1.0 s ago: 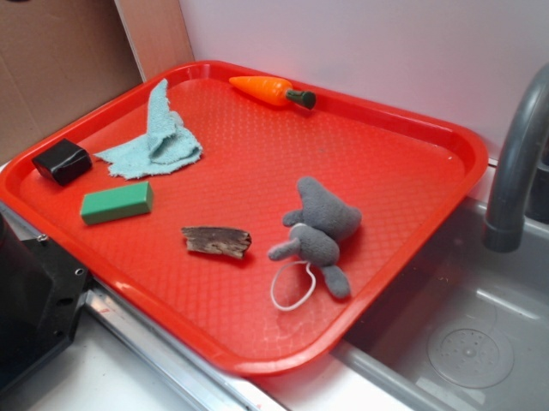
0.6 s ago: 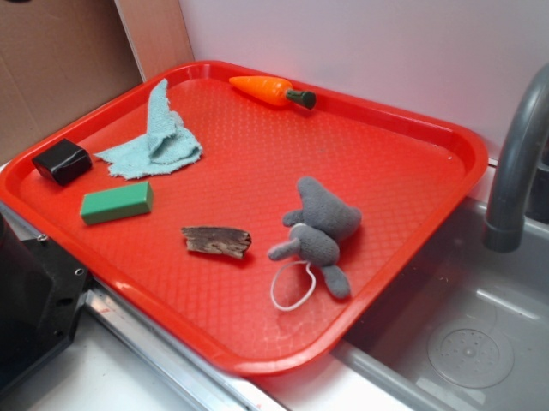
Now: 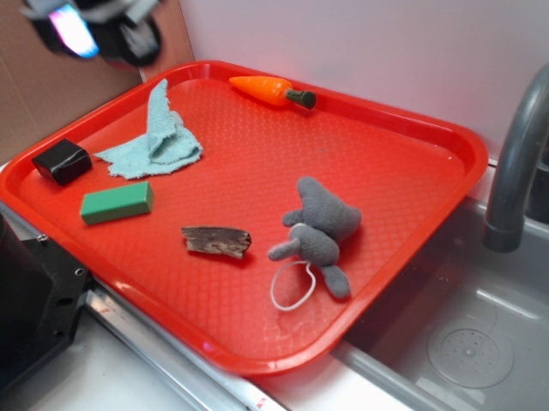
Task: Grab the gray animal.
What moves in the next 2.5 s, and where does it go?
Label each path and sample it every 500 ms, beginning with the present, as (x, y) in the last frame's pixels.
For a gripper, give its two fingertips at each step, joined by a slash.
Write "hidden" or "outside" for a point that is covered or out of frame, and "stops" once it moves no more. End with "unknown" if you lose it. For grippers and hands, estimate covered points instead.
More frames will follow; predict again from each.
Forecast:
gray plush animal: (319, 231) (320, 231) (327, 231) (296, 194) (240, 132) (196, 82)
robot's right gripper: (128, 83)/(178, 84) (239, 163)/(293, 179) (309, 224)/(358, 251) (342, 226)/(378, 248) (285, 186)/(317, 201) (140, 51)/(175, 51)

